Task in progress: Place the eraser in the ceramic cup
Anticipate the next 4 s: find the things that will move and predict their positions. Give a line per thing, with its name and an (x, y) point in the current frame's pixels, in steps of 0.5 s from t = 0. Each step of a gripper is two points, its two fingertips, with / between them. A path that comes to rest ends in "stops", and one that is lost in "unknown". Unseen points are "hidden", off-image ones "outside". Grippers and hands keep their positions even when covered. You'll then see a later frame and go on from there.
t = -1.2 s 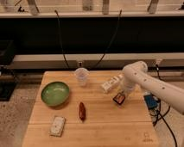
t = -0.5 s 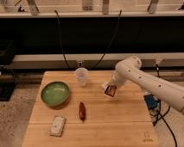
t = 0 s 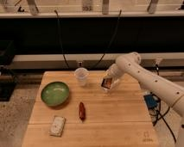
black and orange eraser: (108, 80) (102, 75) (97, 70) (92, 67) (88, 65) (84, 64) (82, 64) (82, 64) (82, 65)
robot's right gripper: (107, 80)/(106, 79) (102, 75)/(101, 75) (97, 70)/(96, 70) (92, 67)/(91, 67) (88, 66)/(87, 66) (85, 65)/(84, 65) (84, 64)/(82, 64) (88, 66)/(77, 64) (91, 68)/(75, 65)

